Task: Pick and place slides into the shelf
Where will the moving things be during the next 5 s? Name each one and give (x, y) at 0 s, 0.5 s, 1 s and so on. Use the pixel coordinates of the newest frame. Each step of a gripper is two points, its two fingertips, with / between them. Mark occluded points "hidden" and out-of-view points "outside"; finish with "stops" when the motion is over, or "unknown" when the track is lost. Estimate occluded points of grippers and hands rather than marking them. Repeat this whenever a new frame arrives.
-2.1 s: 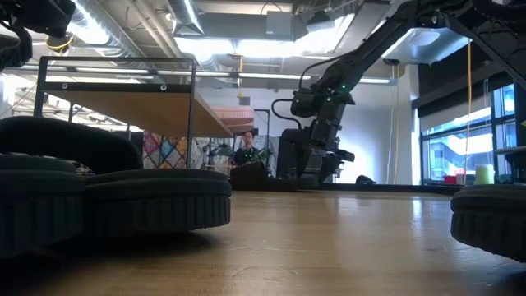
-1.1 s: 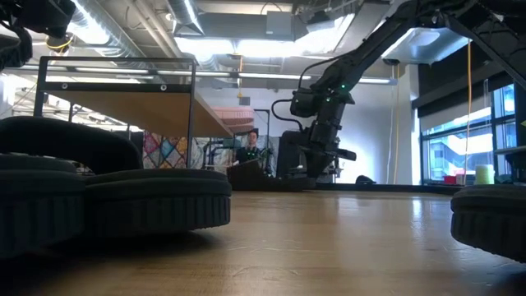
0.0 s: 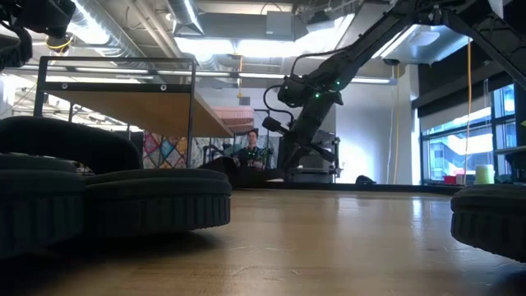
black slide sandal: (236, 173) (229, 175) (222, 176) stops
robot's right gripper: (280, 170)/(281, 171) (272, 167)/(273, 168) (262, 178)/(263, 178) (260, 175)/(263, 177) (259, 174)/(262, 176) (259, 174)/(262, 176) (255, 169)/(265, 178) (265, 159)/(276, 166) (269, 142)/(275, 145) (268, 144)/(270, 144) (269, 159)/(270, 158)

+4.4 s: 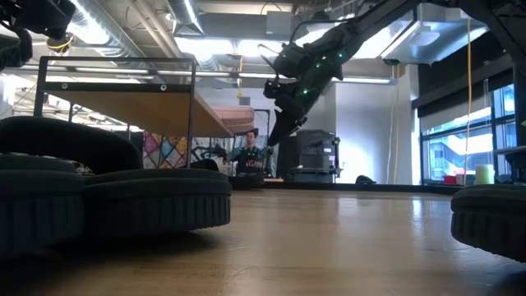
robot's right gripper: (269, 144)/(271, 145) (268, 153)/(270, 152) (265, 174)/(267, 173) (262, 174)/(264, 172) (264, 175)/(266, 173) (291, 140)/(294, 141) (332, 73)/(335, 84) outside outside outside outside

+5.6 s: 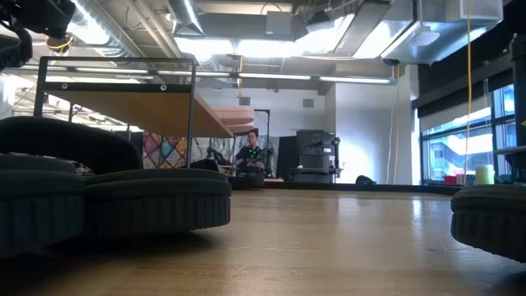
black slide sandal: (498, 222) (497, 227) (498, 228) (500, 223) hidden hidden (456, 214) stops
robot's right gripper: outside outside outside outside outside outside outside (502, 116)/(505, 118) (520, 74)/outside outside outside

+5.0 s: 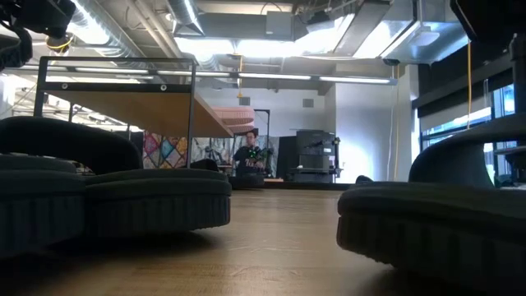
black slide sandal: (456, 214) (460, 215) (427, 156) (362, 116) (307, 123) (309, 155) (300, 174) (297, 176) (294, 177) (288, 179) (281, 180)
robot's right gripper: outside outside (419, 97)/(422, 101) (315, 97)/(318, 98) (280, 110)/(281, 111) (285, 141)/(286, 142) (275, 161)/(276, 162) (266, 158)/(269, 161) (268, 162)/(271, 166) (266, 160)/(270, 165) (260, 153)/(273, 168)

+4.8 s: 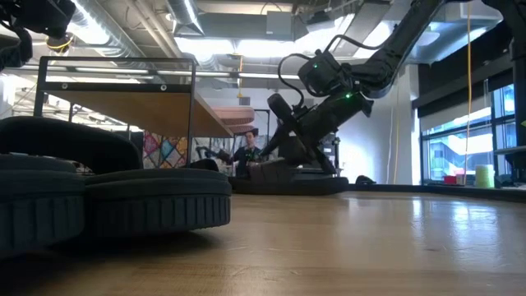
robot's right gripper: (262, 156)/(272, 167) (260, 145)/(272, 160) (262, 139)/(274, 154) (268, 113)/(277, 127) (280, 147)/(281, 142) (272, 161)/(273, 152) (272, 160)/(269, 148) (254, 144)/(258, 141) (248, 177)/(249, 168) (241, 174)/(244, 164) (275, 145)/(276, 141)

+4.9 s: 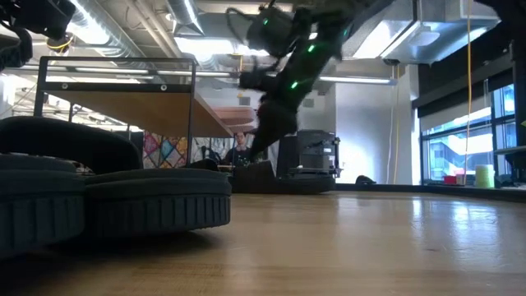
black slide sandal: (275, 180) (275, 180) (275, 180) (278, 180) (275, 179) (259, 179) (242, 178) (227, 178) (214, 178) stops
robot's right gripper: (252, 154)/(254, 146) (327, 156)/(327, 154) (341, 175)/(338, 173) (342, 184)/(339, 183) (350, 186)/(346, 184) (329, 185)/(327, 183) (300, 186)/(298, 183) (283, 195)/(283, 191) (274, 189)/(275, 186) (286, 160)/(290, 159) (238, 51)/(240, 65)

